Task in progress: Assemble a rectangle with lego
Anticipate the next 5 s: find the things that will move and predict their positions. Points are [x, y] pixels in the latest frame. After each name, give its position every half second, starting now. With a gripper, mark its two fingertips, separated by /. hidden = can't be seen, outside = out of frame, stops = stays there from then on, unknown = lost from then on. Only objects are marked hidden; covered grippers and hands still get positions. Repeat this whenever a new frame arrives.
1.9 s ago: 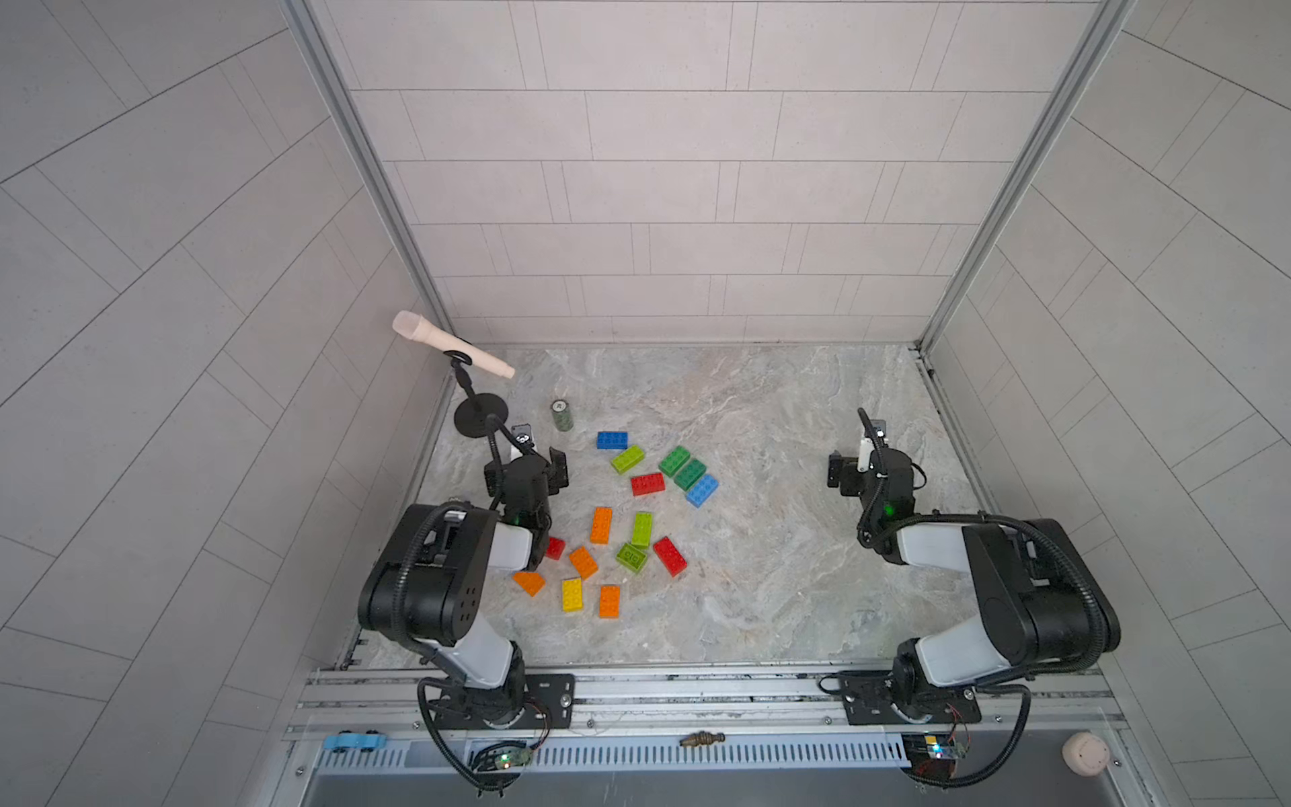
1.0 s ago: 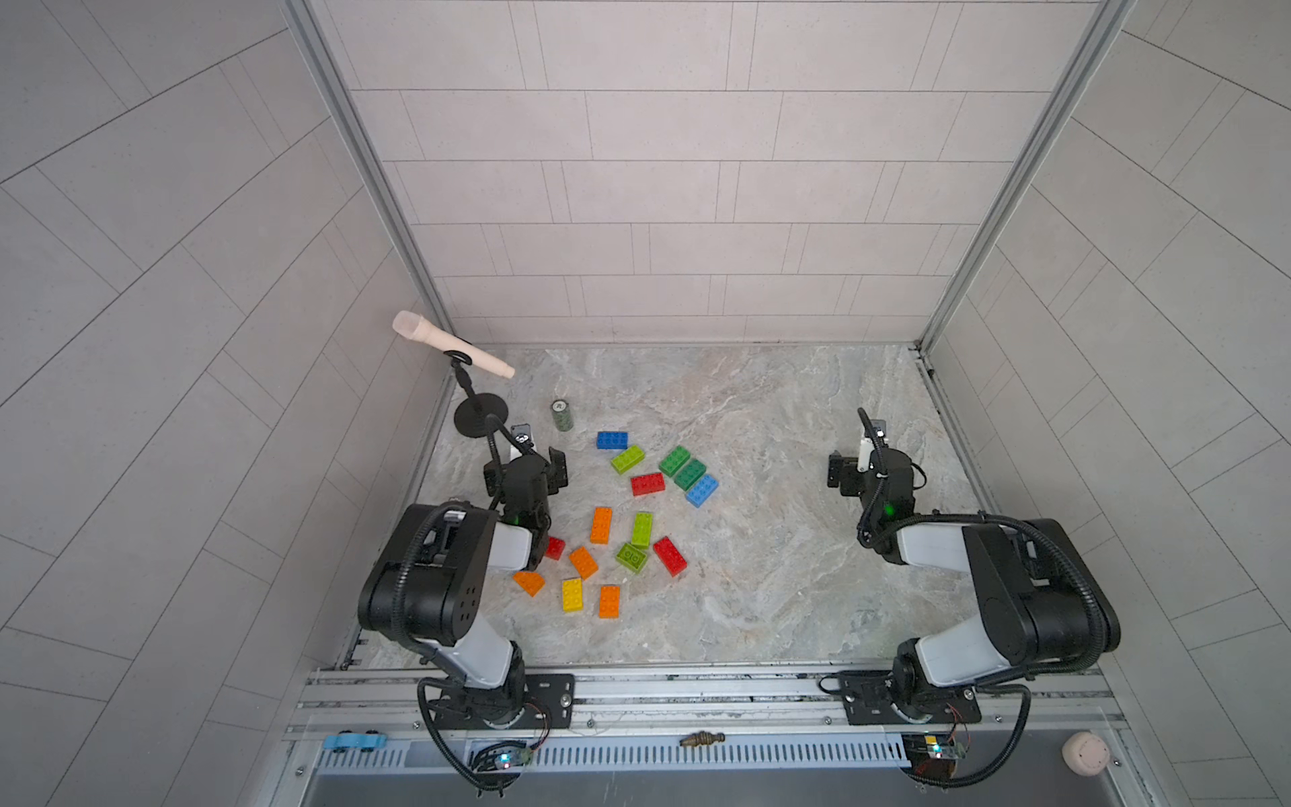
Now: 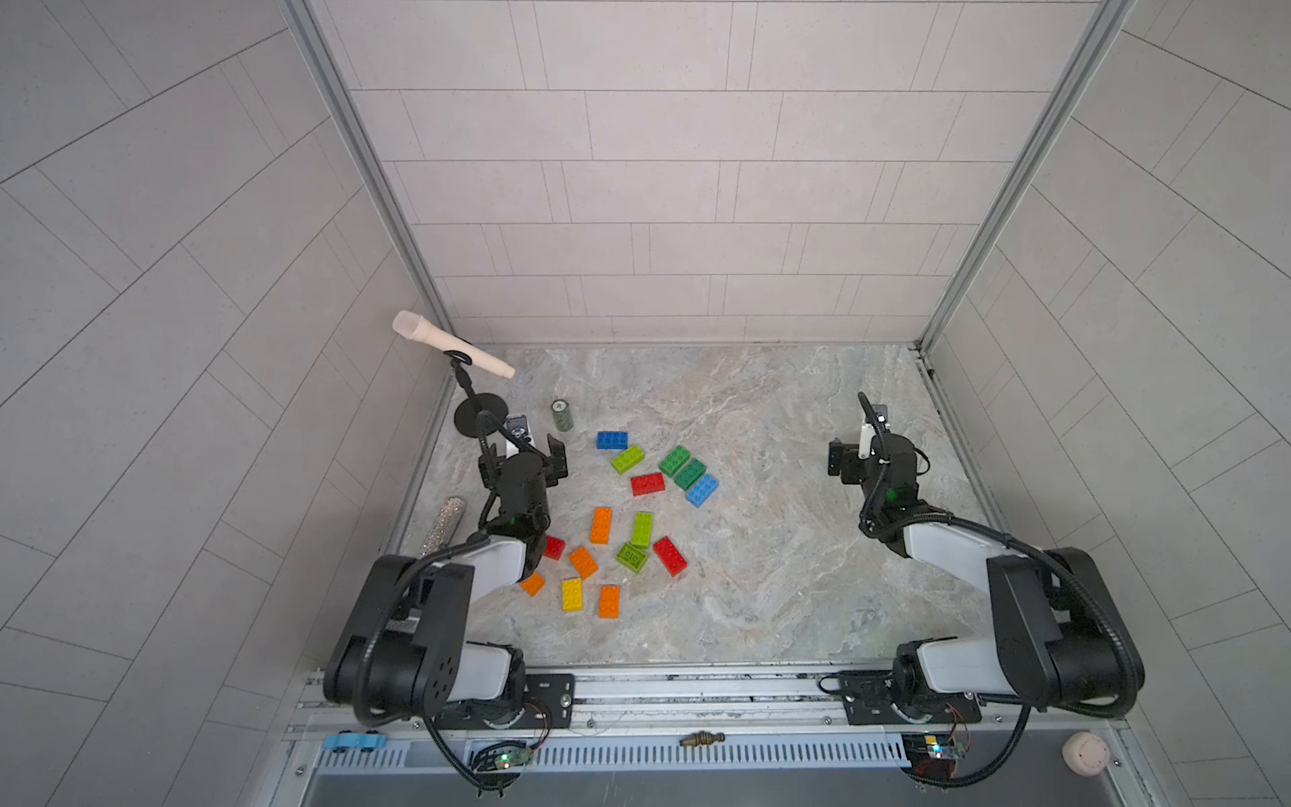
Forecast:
orange lego brick: [609, 601] [609, 601] [609, 601] [609, 601] [609, 601] [608, 603] [693, 523] [743, 507] [779, 512] hidden hidden
left gripper: [492, 444]/[553, 436] [497, 405]/[556, 399] [569, 451]/[610, 453] [569, 522]/[604, 521] [576, 580]/[610, 578] [590, 599]/[620, 599] [679, 522]/[705, 522] [726, 502]/[756, 501] [758, 502]/[793, 498] [659, 547]/[693, 543] [559, 591]/[593, 587]
right gripper: [835, 444]/[885, 444] [872, 420]/[921, 427] [781, 482]/[789, 461] [698, 553]/[687, 528] [697, 549]/[687, 523] [721, 529]/[716, 501] [794, 491]/[801, 464] [813, 487]/[822, 460] [815, 492]/[823, 464] [765, 511]/[768, 484] [716, 531]/[712, 504]

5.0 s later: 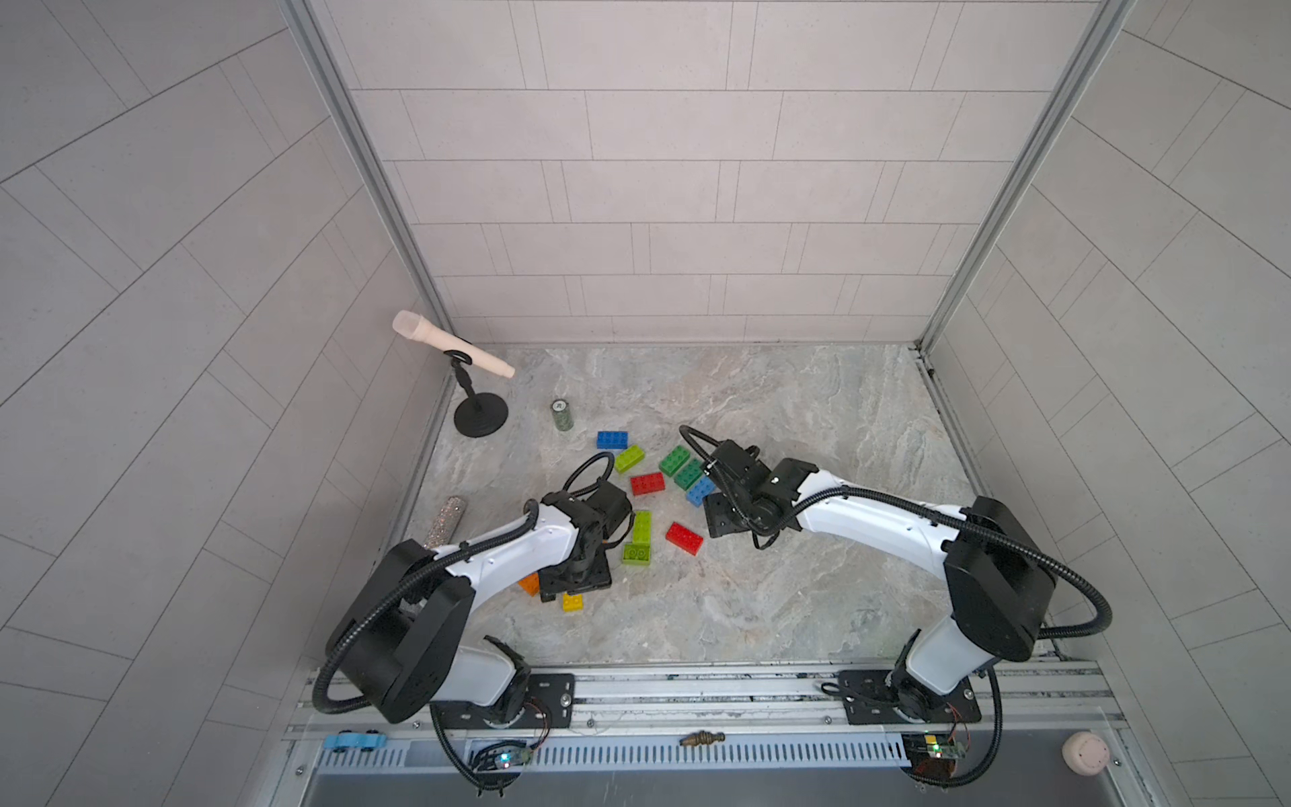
yellow lego brick: [573, 595] [581, 599] [694, 525] hidden hidden hidden hidden [786, 543] [785, 538] stops
left gripper: [559, 591]/[593, 587] [567, 599]/[595, 593] [682, 527]/[708, 521] [662, 517]/[690, 510] [641, 508]/[672, 500] [633, 503]/[666, 495] [646, 506]/[678, 499] [658, 508]/[690, 502] stops
right gripper: [716, 531]/[712, 504] [716, 531]/[712, 504] [783, 486]/[787, 460] [773, 508]/[774, 482] [762, 530]/[760, 503] [751, 541]/[760, 524] [755, 544]/[784, 539] [773, 548]/[801, 544] [771, 540]/[799, 536] stops

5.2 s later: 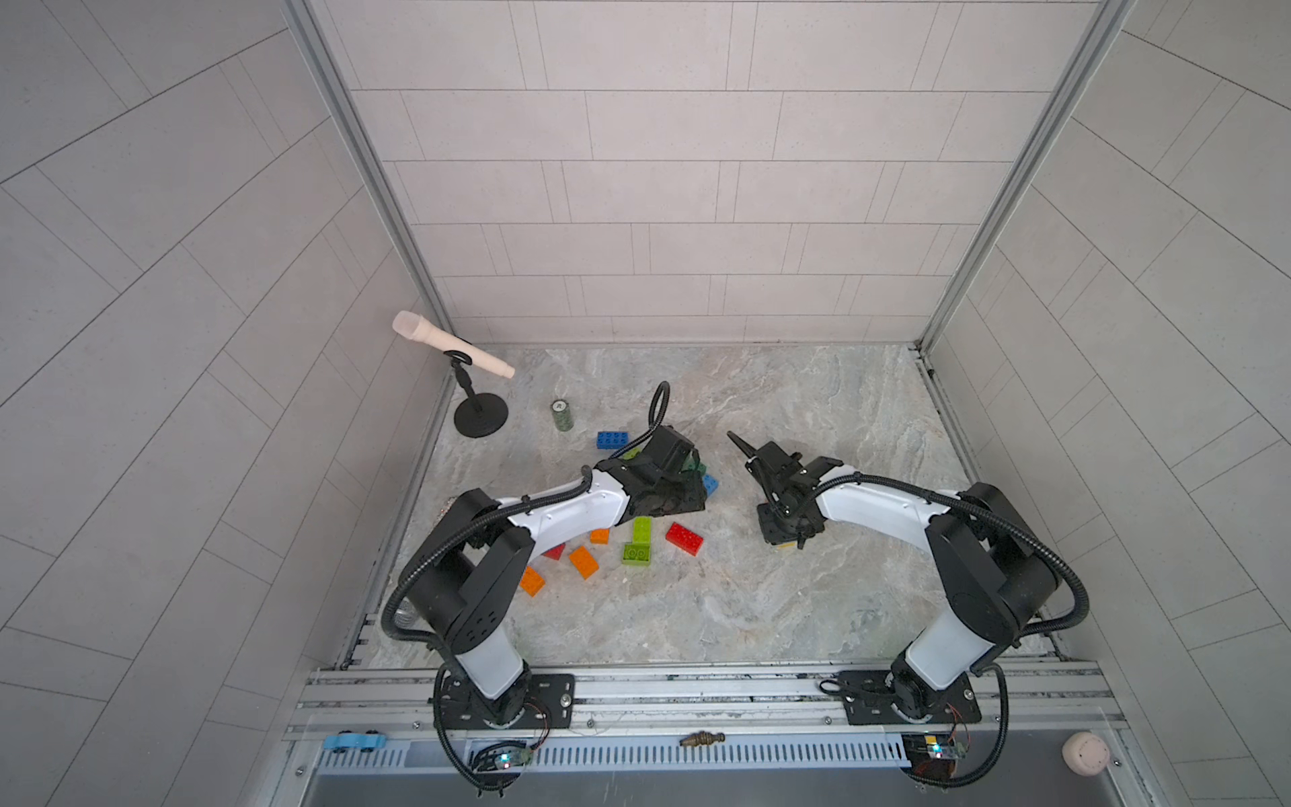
red lego brick: [684, 539] [684, 539] [684, 539] [684, 539] [684, 539] hidden hidden [721, 545] [733, 556] [698, 551] [698, 551]
left gripper: [664, 506]/[696, 500] [667, 506]/[700, 502] [668, 506]/[701, 502] [669, 506]/[701, 502] [662, 493]/[694, 492] [617, 497]/[649, 496] [566, 521]/[598, 517] [578, 525]/[610, 521] [598, 526]/[630, 522] [592, 521]/[623, 523] [595, 524]/[620, 534]
right gripper: [771, 537]/[799, 533] [772, 537]/[801, 533] [771, 535]/[801, 531] [770, 534]/[802, 528] [771, 520]/[804, 512] [733, 525]/[760, 513] [680, 552]/[701, 535] [708, 549]/[733, 538] [720, 557]/[749, 553] [694, 541]/[718, 532] [686, 563]/[680, 539]

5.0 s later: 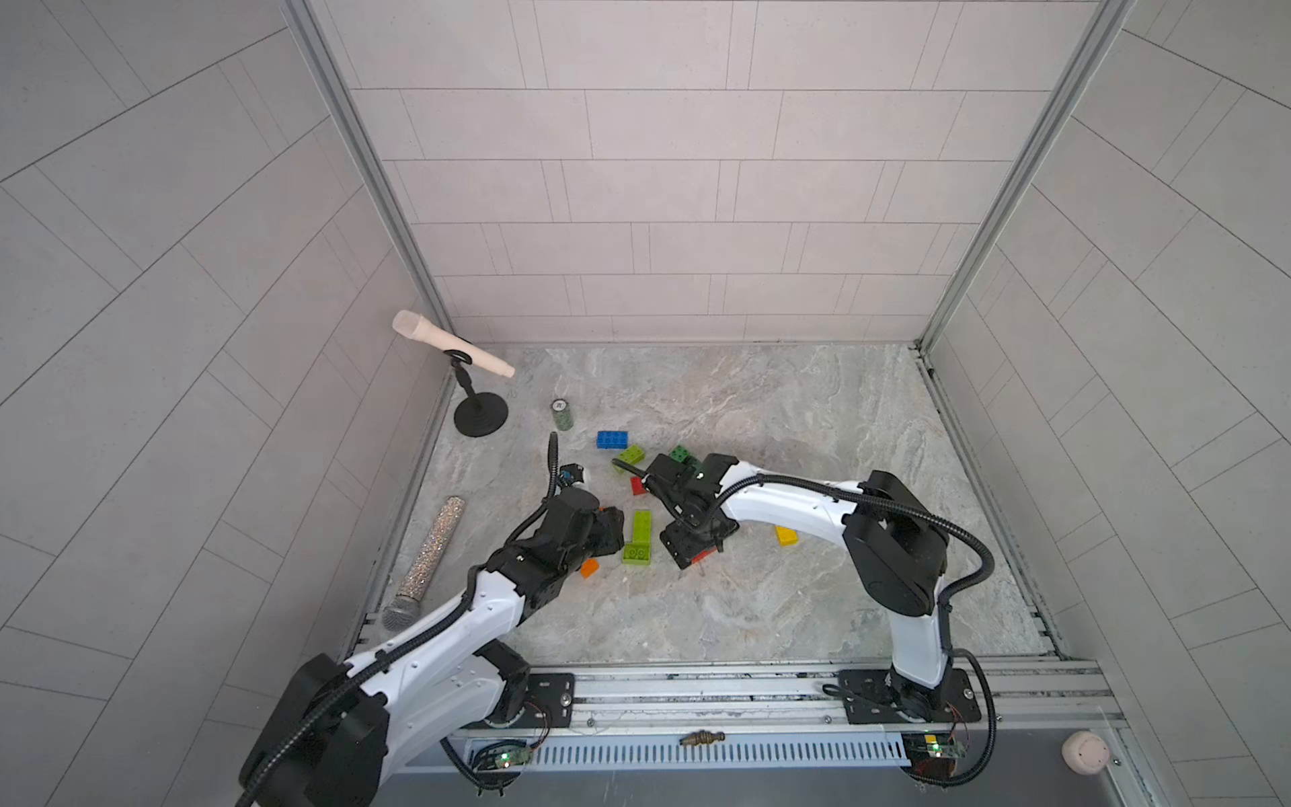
red lego brick: [698, 551] [700, 551] [700, 551] [712, 538] [747, 518] [785, 509] stops
left gripper: [595, 525]/[619, 535] [599, 521]/[625, 531] [600, 521]/[626, 531] [608, 518]/[633, 528] [653, 511]/[675, 523] [724, 506]/[741, 521] [743, 504]/[759, 520] stops
right gripper: [686, 563]/[680, 539] [694, 559]/[684, 541] [694, 559]/[684, 541] [707, 546]/[698, 528] [742, 525]/[734, 507] [779, 513]/[772, 497] stops

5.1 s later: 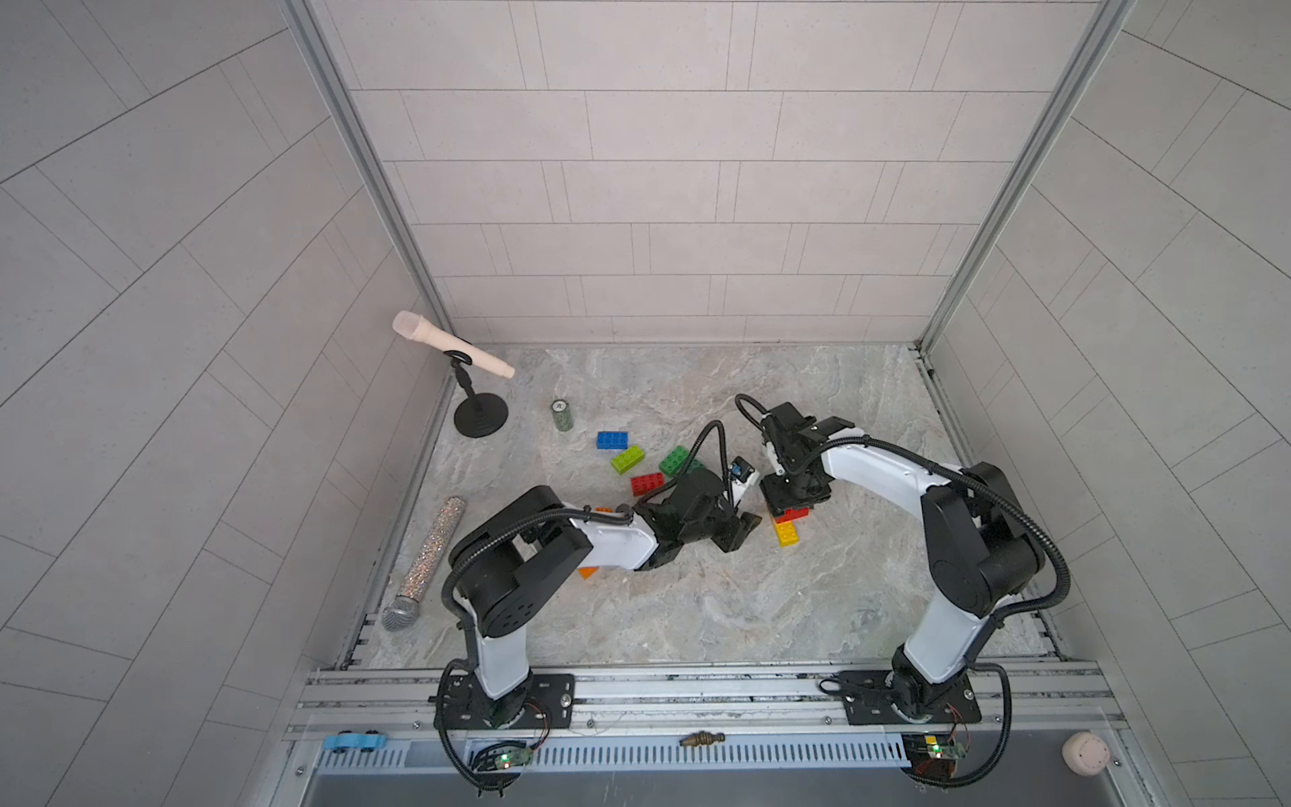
left gripper: [744, 502]/[761, 518] [745, 502]/[762, 518] [746, 502]/[762, 518] [748, 500]/[764, 516] [750, 497]/[766, 513] [746, 492]/[763, 508] [740, 486]/[756, 502] [714, 484]/[731, 498] [669, 488]/[690, 500] [638, 491]/[660, 503] [640, 492]/[663, 503]
right gripper: [785, 518]/[779, 502] [785, 521]/[779, 503] [785, 523]/[779, 504] [785, 523]/[779, 504] [784, 523]/[778, 505] [783, 524]/[777, 506] [781, 526]/[775, 508] [760, 539]/[752, 521] [727, 565]/[717, 547] [717, 583]/[709, 565] [721, 582]/[713, 564]

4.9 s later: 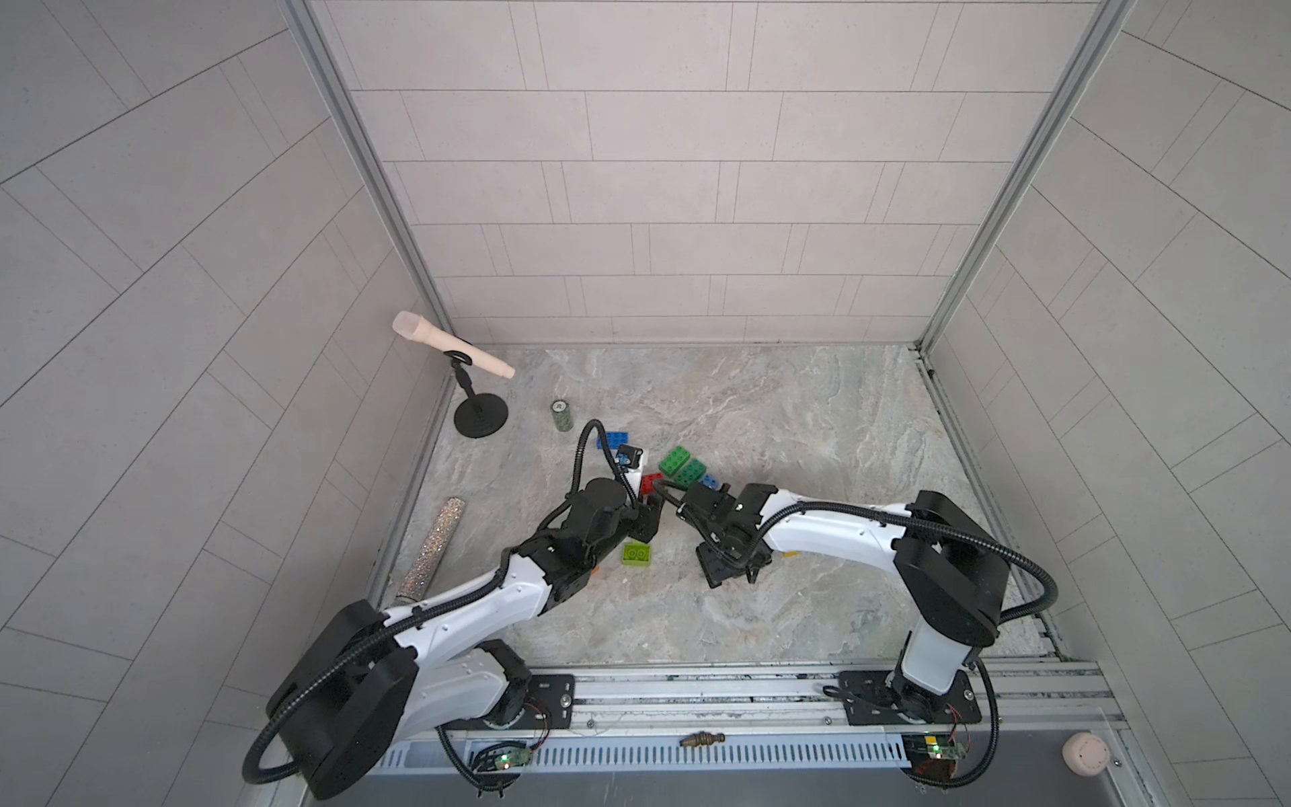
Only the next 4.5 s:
red lego brick: hidden [728, 567] [728, 567] [728, 567] [729, 567] [730, 565] hidden hidden hidden [795, 521]
left gripper: [639, 492]/[662, 504] [643, 491]/[665, 501] [643, 490]/[666, 500] [643, 490]/[666, 500] [643, 490]/[666, 500] [653, 491]/[675, 501] [718, 493]/[734, 507] [733, 484]/[749, 498] stops
right gripper: [720, 583]/[712, 565] [722, 578]/[714, 560] [722, 577]/[714, 559] [722, 577]/[714, 559] [722, 577]/[714, 559] [734, 569]/[726, 551] [798, 529]/[792, 511] stops

